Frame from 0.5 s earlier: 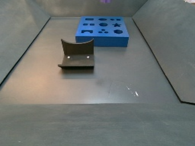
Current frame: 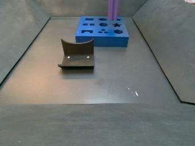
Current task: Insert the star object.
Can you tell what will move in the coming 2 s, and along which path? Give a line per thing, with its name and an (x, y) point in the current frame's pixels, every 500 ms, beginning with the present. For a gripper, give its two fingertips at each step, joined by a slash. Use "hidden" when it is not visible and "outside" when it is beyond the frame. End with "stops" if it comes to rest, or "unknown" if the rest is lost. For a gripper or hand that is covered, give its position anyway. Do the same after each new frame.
purple star peg: (113, 9) (116, 13) (120, 13) (117, 13) (116, 14)
robot gripper: outside outside outside (111, 4)/(122, 5) (111, 11)/(122, 13)

